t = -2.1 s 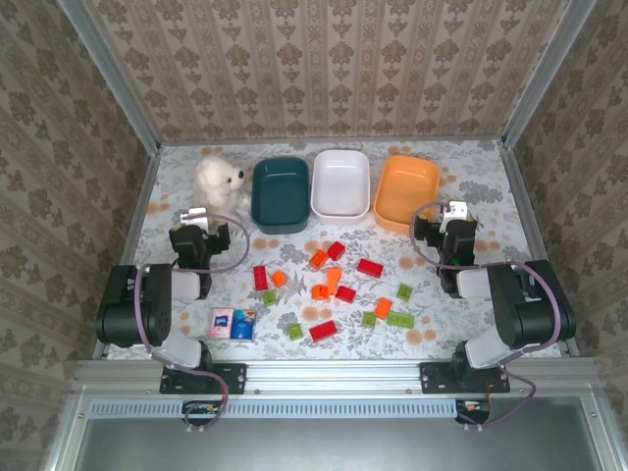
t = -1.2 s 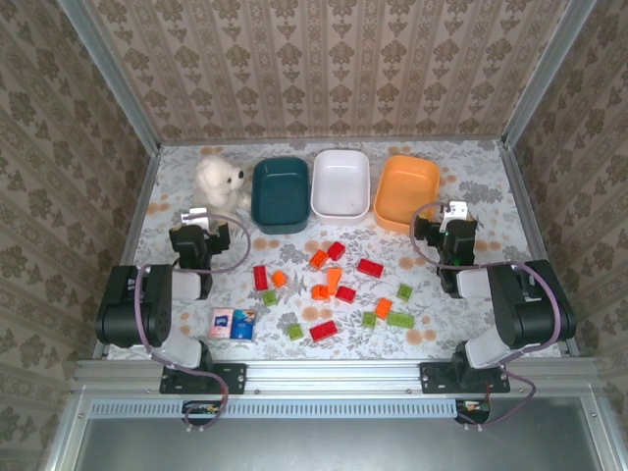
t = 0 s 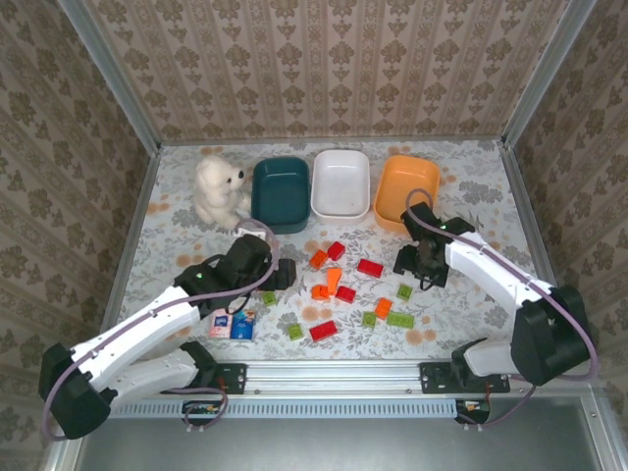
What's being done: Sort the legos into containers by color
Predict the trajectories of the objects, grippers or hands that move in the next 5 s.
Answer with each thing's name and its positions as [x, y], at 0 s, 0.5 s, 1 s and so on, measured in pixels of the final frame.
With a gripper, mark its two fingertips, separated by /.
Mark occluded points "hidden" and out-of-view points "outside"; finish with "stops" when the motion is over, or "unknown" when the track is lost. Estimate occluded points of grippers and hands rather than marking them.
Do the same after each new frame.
small green lego: [404, 291] [404, 292] hidden hidden [400, 198] [400, 198] [400, 198] hidden hidden hidden hidden
long red lego: hidden hidden [260, 278] [260, 278] [260, 278] [260, 278] [260, 272] [262, 257] [263, 242] [270, 220] [281, 194]
robot's left gripper: [252, 266]/[288, 267] [265, 269]/[299, 271] [264, 267]/[298, 268] [252, 239]/[286, 233] [240, 254]/[276, 249] [233, 273]/[262, 265] [243, 276]/[267, 269] [250, 276]/[267, 271] [252, 270]/[262, 268] [269, 196]/[279, 195] [274, 192]/[285, 190]
robot's right gripper: [404, 271]/[430, 279] [397, 290]/[416, 298] [395, 260]/[406, 263] [397, 197]/[407, 200] [392, 195]/[411, 202] [362, 188]/[385, 191] [340, 253]/[360, 251] [337, 252]/[356, 251] [332, 248]/[351, 247] [327, 219]/[347, 220] [340, 218]/[361, 220]

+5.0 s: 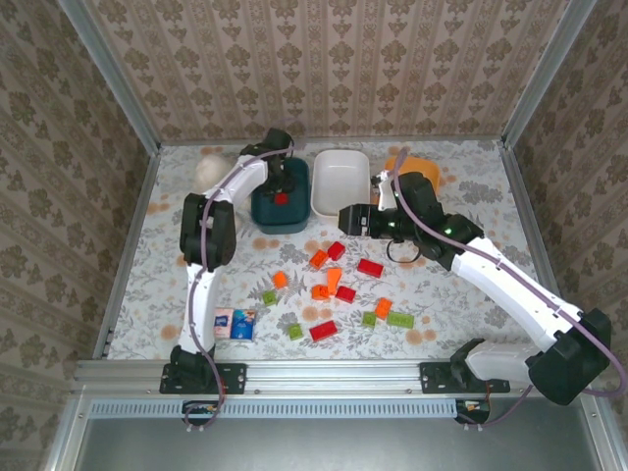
orange rectangular lego: [383, 308] [383, 308] [383, 308] [382, 308] [380, 307] [370, 279] [350, 218] [341, 196] [337, 194] stops
robot's left gripper: [273, 192]/[285, 190] [268, 188]/[289, 184] [268, 249]/[295, 247] [260, 262]/[286, 257] [264, 260]/[290, 256] [268, 259]/[293, 255] [255, 229]/[280, 221] [242, 235]/[268, 226] [234, 258]/[259, 248] [285, 295]/[308, 304] [314, 315]/[328, 336]
robot's right gripper: [339, 218]/[361, 219] [375, 256]/[398, 261] [383, 292]/[406, 300] [379, 296]/[397, 305] [373, 297]/[388, 304] [371, 292]/[381, 296] [344, 204]/[354, 206] [338, 187]/[346, 189] [331, 175]/[347, 179] [353, 228]/[371, 230] [388, 280]/[406, 283]

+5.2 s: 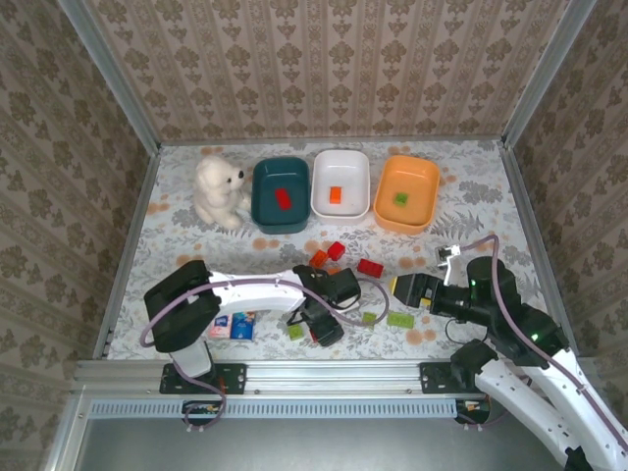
long red lego: [323, 331] [321, 328] hidden hidden hidden [289, 213] stops
long green lego: [399, 319] [399, 319] [399, 319] [399, 319] [399, 319] [399, 319] [399, 319] [399, 319] [399, 319] [399, 320] [399, 269]
robot's left gripper: [317, 316]/[329, 336] [319, 320]/[325, 329] [291, 220]/[301, 223] [286, 198]/[295, 197] [292, 206]/[304, 203] [283, 199]/[302, 195] [268, 245]/[291, 243] [271, 272]/[294, 274] stops
robot's right gripper: [390, 284]/[409, 289] [386, 281]/[406, 288] [375, 253]/[397, 258] [360, 236]/[384, 242] [364, 231]/[387, 238] [366, 225]/[390, 230] [391, 283]/[419, 292] [395, 293]/[407, 320] [397, 307]/[404, 333] [398, 315]/[402, 331] [395, 275]/[399, 285]

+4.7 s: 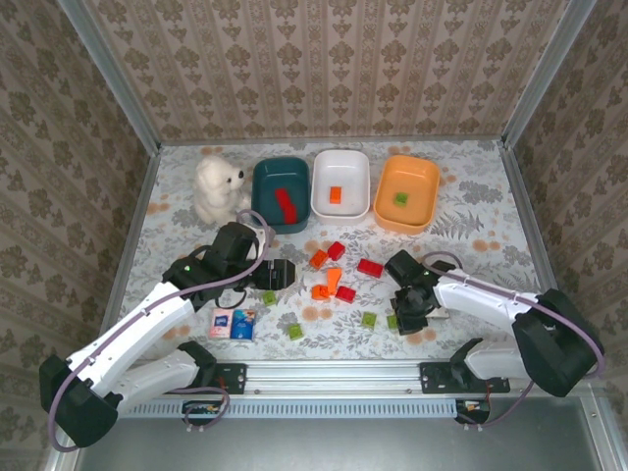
long green lego: [399, 320] [398, 235] [406, 209] [414, 211] [413, 214] hidden hidden hidden hidden hidden hidden
robot's left gripper: [269, 270]/[292, 272] [275, 267]/[298, 268] [292, 239]/[316, 240] [293, 241]/[317, 242] [277, 255]/[304, 259] [270, 267]/[292, 282] [275, 275]/[289, 288] [279, 279]/[286, 285] [316, 201]/[325, 205] [327, 201]/[335, 204] [328, 207]/[341, 210]
robot's right gripper: [398, 316]/[401, 327] [400, 218]/[406, 228] [412, 198]/[420, 203] [410, 208]/[421, 212] [384, 189]/[408, 195] [363, 243]/[384, 248] [366, 241]/[386, 247] [366, 242]/[386, 248] [368, 224]/[388, 231] [379, 218]/[398, 227] [381, 220]/[401, 229]

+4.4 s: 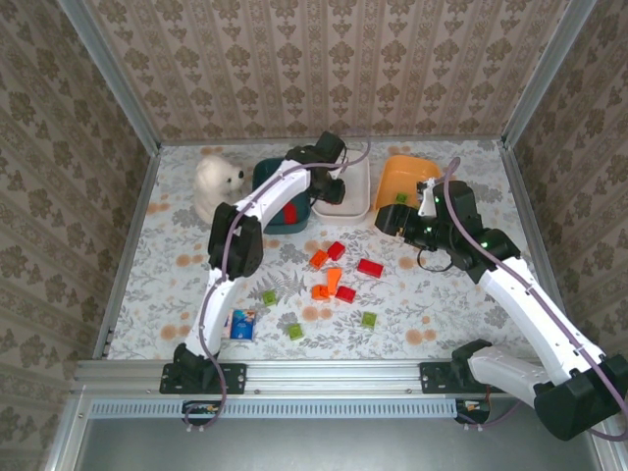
small green lego: [369, 319] [369, 319] [369, 319] [369, 318] [369, 316] [370, 314] hidden [410, 181] [409, 186] stops
robot's left gripper: [328, 197]/[336, 199] [329, 207]/[339, 209] [324, 199]/[341, 202] [280, 211]/[304, 210] [258, 274]/[281, 273] [257, 278]/[280, 277] [255, 277]/[278, 275] [264, 273]/[288, 273] [279, 266]/[304, 267] [318, 238]/[341, 247] [326, 247]/[344, 260]
robot's right gripper: [377, 218]/[396, 227] [381, 217]/[400, 226] [384, 222]/[405, 231] [364, 293]/[390, 295] [360, 317]/[385, 323] [365, 314]/[376, 317] [398, 213]/[408, 218] [409, 183]/[417, 188] [403, 181]/[419, 191] [404, 177]/[425, 189] [413, 235]/[433, 247]

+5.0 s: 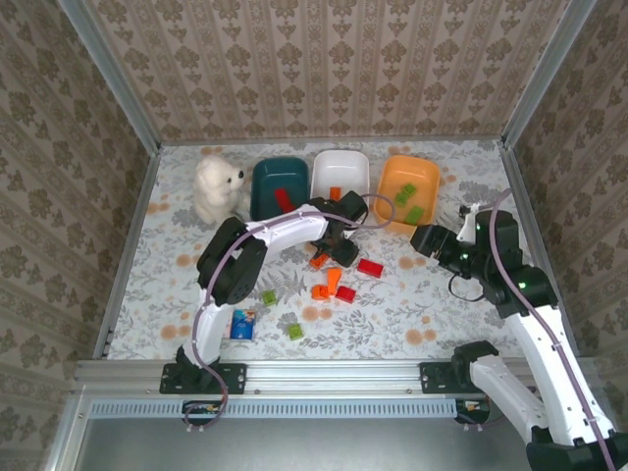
small green lego: [269, 297] [269, 297] [269, 297] [269, 297] [269, 298] [270, 298] [270, 298] hidden hidden hidden [419, 194]
robot's left gripper: [326, 247]/[344, 260] [332, 240]/[340, 245] [267, 202]/[276, 203] [265, 215]/[274, 216] [262, 214]/[281, 216] [199, 250]/[224, 238] [190, 303]/[212, 287] [195, 305]/[216, 289] [239, 289]/[262, 281] [290, 261]/[314, 259] [300, 251]/[325, 250]
robot's right gripper: [413, 235]/[433, 247] [411, 243]/[430, 254] [386, 256]/[406, 262] [362, 263]/[384, 265] [331, 279]/[353, 271] [268, 307]/[291, 292] [264, 301]/[286, 292] [269, 298]/[280, 294] [336, 224]/[346, 225] [407, 186]/[416, 190] [416, 193]/[424, 197]

